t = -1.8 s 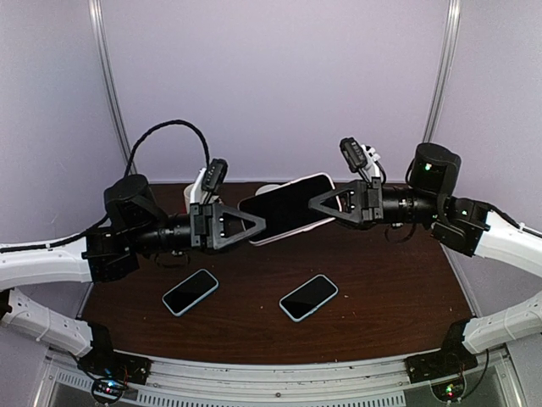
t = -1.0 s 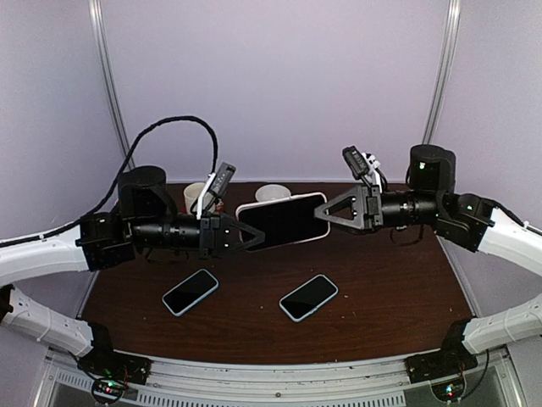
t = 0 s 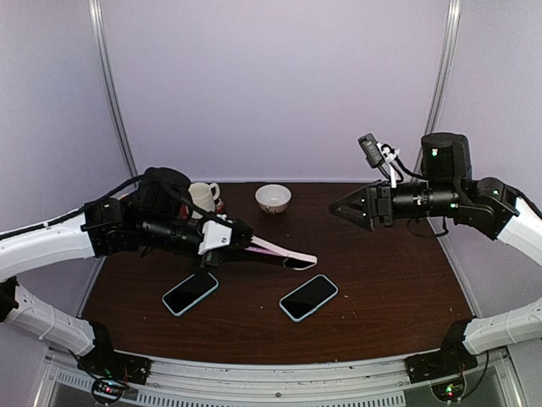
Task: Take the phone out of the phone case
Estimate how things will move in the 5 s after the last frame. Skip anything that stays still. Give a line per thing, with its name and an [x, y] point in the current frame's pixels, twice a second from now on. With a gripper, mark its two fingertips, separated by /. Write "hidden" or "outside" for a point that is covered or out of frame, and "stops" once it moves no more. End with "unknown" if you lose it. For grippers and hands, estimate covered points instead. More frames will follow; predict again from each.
pink phone case: [274, 254] [276, 255] [278, 259] [280, 263] [280, 264] [277, 264] [275, 264] [272, 263] [272, 263] [274, 264] [291, 268]
purple phone with black screen: [273, 257] [275, 260] [276, 264] [277, 268] [277, 269] [273, 269] [270, 270] [268, 271] [267, 272] [267, 272] [264, 267]
robot's right gripper: [330, 209]/[343, 201] [288, 250]/[302, 227] [261, 262]/[274, 241] [253, 256]/[264, 241] [255, 253]/[264, 241] [254, 256]/[259, 247] [256, 253]/[259, 248] [255, 252]/[258, 248] [256, 253]/[258, 250] [257, 255]/[259, 252] [273, 254]/[275, 252]

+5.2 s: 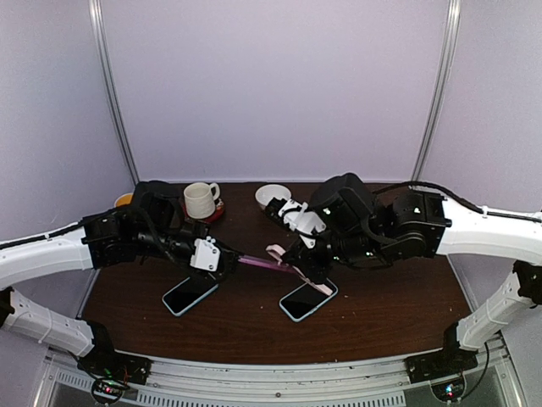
pink phone case: [299, 270] [343, 264] [388, 263] [404, 271] [402, 281] stops
purple phone with black screen: [263, 264] [261, 244] [260, 239] [260, 239] [260, 239] [263, 235] [264, 216] [265, 239] [277, 257] [285, 271] [287, 277]
robot's left gripper: [241, 254]/[240, 257] [241, 236]/[241, 240] [241, 235]/[241, 238] [241, 235]/[241, 238] [241, 235]/[241, 238] [245, 236]/[245, 239] [249, 225]/[250, 227] [253, 247]/[254, 247] [262, 266]/[263, 266] [269, 279]/[270, 278] [272, 284]/[273, 284]
robot's right gripper: [285, 258]/[287, 256] [328, 250]/[330, 248] [387, 239]/[389, 238] [402, 253]/[404, 252] [388, 261]/[399, 257] [369, 250]/[391, 245] [361, 222]/[383, 211] [350, 248]/[365, 214] [324, 313]/[328, 262] [305, 305]/[310, 255] [288, 304]/[292, 257]

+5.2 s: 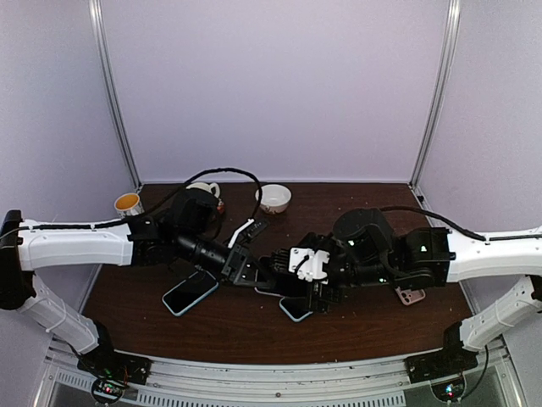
purple phone with black screen: [288, 280] [290, 281] [303, 277] [332, 257] [353, 246] [356, 242] [349, 233] [350, 227] [351, 235] [352, 241] [352, 241]
robot's left gripper: [273, 285]/[273, 285] [274, 286]/[275, 286] [276, 281]/[282, 279] [264, 260]/[285, 264] [221, 250]/[249, 255] [216, 266]/[244, 281] [199, 272]/[227, 289] [202, 266]/[230, 284] [202, 267]/[230, 285] [221, 264]/[249, 287] [257, 260]/[284, 284]
robot's right gripper: [286, 298]/[292, 252] [287, 297]/[291, 263] [293, 290]/[301, 258] [325, 273]/[340, 248] [346, 253]/[366, 238] [341, 242]/[363, 235] [336, 231]/[357, 228] [342, 230]/[362, 229] [341, 236]/[361, 236] [344, 245]/[370, 245] [363, 243]/[393, 244]

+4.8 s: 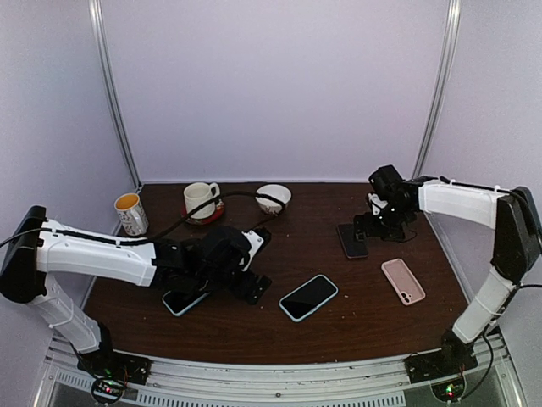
phone in light blue case: [308, 298] [308, 298] [308, 298] [308, 298] [308, 298] [304, 302] [308, 301] [317, 296] [318, 296] [318, 301] [319, 306]
robot's left gripper: [241, 260]/[270, 283] [274, 273]/[298, 297] [280, 291]/[304, 315] [284, 292]/[307, 316] [291, 295]/[309, 316] [288, 299]/[304, 319] [289, 297]/[305, 318] [296, 295]/[312, 316] [299, 293]/[315, 315] [297, 296]/[312, 319] [299, 299]/[310, 327]
robot's right gripper: [355, 238]/[384, 238] [361, 260]/[391, 260] [360, 255]/[389, 256] [358, 257]/[387, 257] [357, 258]/[386, 257] [358, 254]/[386, 255] [348, 262]/[369, 267] [345, 271]/[358, 284] [331, 280]/[341, 290] [326, 282]/[332, 290] [326, 293]/[329, 298]

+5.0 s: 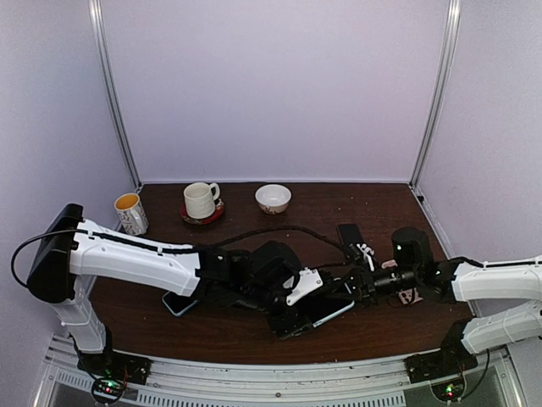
phone in light blue case: [319, 306] [317, 310] [316, 310] [315, 309] [316, 290] [323, 258] [329, 241] [324, 246] [317, 270] [314, 294] [312, 311]
robot's left gripper: [299, 299]/[310, 327] [297, 301]/[306, 330] [295, 301]/[305, 330] [293, 297]/[305, 331] [273, 266]/[294, 304] [247, 257]/[272, 293] [231, 247]/[257, 283] [228, 243]/[244, 286] [245, 266]/[246, 309] [264, 287]/[255, 323] [268, 300]/[259, 329]
robot's right gripper: [326, 294]/[329, 299] [329, 303]/[332, 307] [330, 307]/[331, 308] [330, 306]/[331, 307] [331, 294]/[332, 294] [341, 255]/[343, 255] [350, 238]/[351, 238] [339, 247]/[341, 245] [335, 276]/[335, 273] [335, 287]/[335, 284] [331, 312]/[330, 309]

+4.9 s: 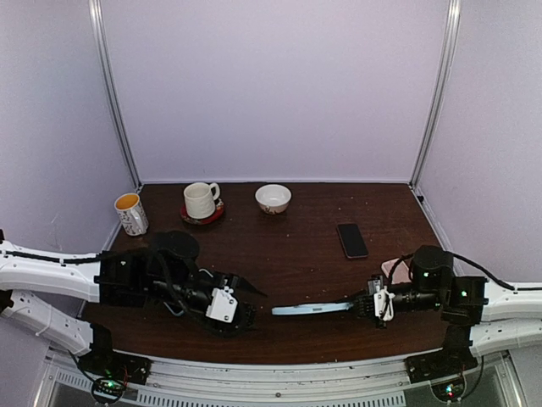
phone in light blue case: [313, 309] [310, 319] [310, 320] [309, 322] [308, 326] [307, 331] stops
robot's left gripper: [266, 297]/[257, 328] [274, 311]/[264, 335] [280, 318]/[272, 334] [281, 324]/[274, 334] [280, 327]/[273, 335] [279, 332]/[272, 339] [281, 333]/[270, 343] [277, 327]/[268, 343] [285, 321]/[278, 337] [279, 327]/[271, 343] [277, 332]/[273, 342]
robot's right gripper: [332, 308]/[332, 304] [330, 317]/[329, 314] [329, 319]/[328, 316] [329, 321]/[328, 318] [328, 325]/[327, 322] [326, 331]/[325, 328] stops

